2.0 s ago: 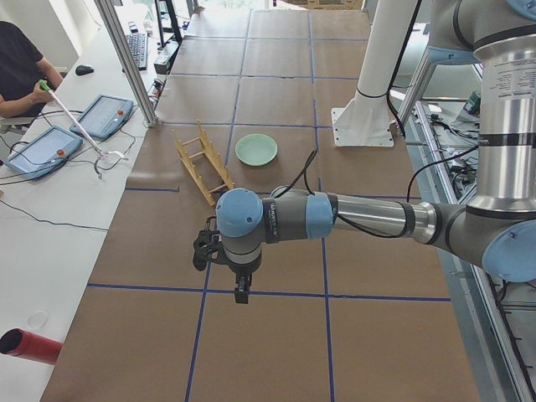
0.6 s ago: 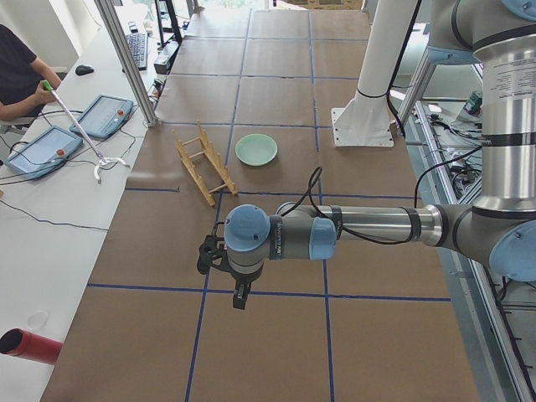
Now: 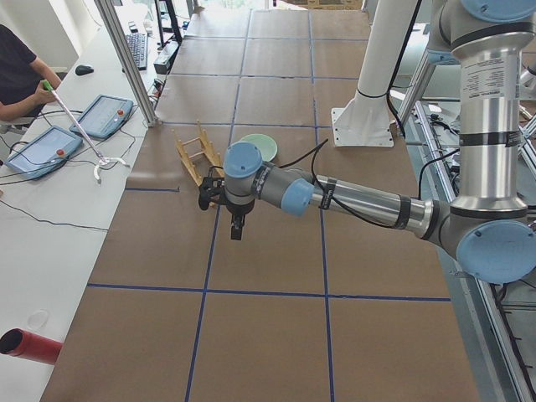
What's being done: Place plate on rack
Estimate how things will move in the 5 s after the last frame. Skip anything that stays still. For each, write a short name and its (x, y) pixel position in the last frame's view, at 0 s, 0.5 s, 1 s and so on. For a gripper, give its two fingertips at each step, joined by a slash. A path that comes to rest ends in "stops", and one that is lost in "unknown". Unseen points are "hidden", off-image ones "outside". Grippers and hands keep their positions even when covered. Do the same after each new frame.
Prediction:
pale green plate: (256, 149) (256, 149) (256, 149) (256, 149) (256, 149) (256, 149) (256, 149) (246, 135) (233, 117) (220, 98) (203, 96)
robot's left gripper: (237, 236)/(240, 209) (246, 167)/(243, 147) (262, 140)/(258, 125) (258, 139)/(255, 127) (260, 143)/(259, 133) (258, 143)/(257, 135) (255, 143)/(255, 136) (254, 139)/(254, 138) (241, 121)/(241, 120) (219, 83)/(219, 82) (191, 65)/(191, 64)

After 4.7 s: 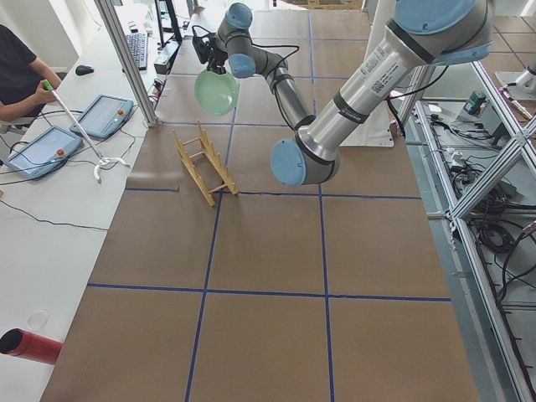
pale green plate: (216, 92) (196, 99) (181, 106) (178, 114) (181, 120) (185, 127) (188, 130) stops
robot's left gripper: (208, 70)/(208, 69) (187, 70)/(187, 69) (178, 82)/(178, 81) (175, 92)/(175, 91) (178, 100)/(178, 99) (182, 106)/(182, 105) (185, 108)/(185, 108) (186, 113)/(185, 106) (183, 133)/(179, 109) (187, 199)/(188, 176) (192, 261)/(202, 237)

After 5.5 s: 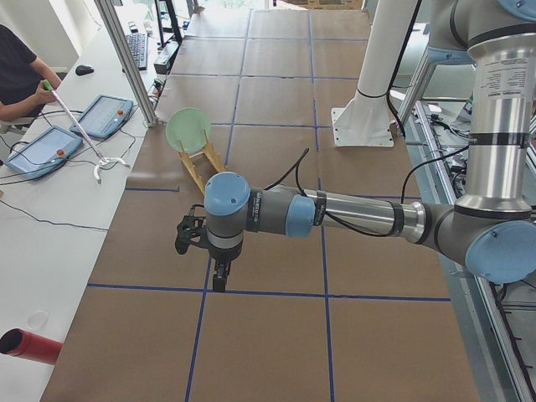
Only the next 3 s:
robot's left gripper: (221, 287)/(228, 256) (242, 299)/(245, 267) (240, 296)/(244, 264) (242, 291)/(245, 260) (242, 289)/(245, 257) (242, 294)/(249, 263) (244, 295)/(251, 264)

